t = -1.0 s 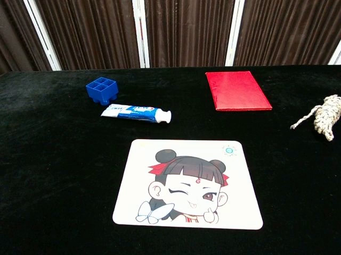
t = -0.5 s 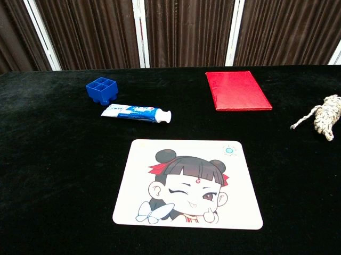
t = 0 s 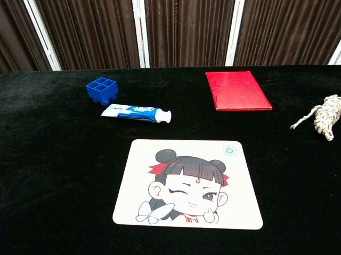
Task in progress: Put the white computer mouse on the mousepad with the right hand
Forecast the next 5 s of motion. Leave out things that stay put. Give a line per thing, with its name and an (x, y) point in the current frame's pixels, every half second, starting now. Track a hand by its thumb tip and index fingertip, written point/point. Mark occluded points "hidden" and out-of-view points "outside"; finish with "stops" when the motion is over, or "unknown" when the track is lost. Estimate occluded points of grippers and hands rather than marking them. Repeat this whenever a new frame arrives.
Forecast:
white computer mouse: hidden hidden hidden hidden hidden (340, 137) (275, 137) (211, 168) (197, 186) (195, 184) (195, 183)
white and black five-fingered robot hand: outside outside outside outside outside (340, 161)/(327, 128) (272, 162)/(247, 134) (220, 190)/(187, 171) (210, 208)/(170, 190) (214, 205)/(166, 183) (254, 175)/(215, 141)

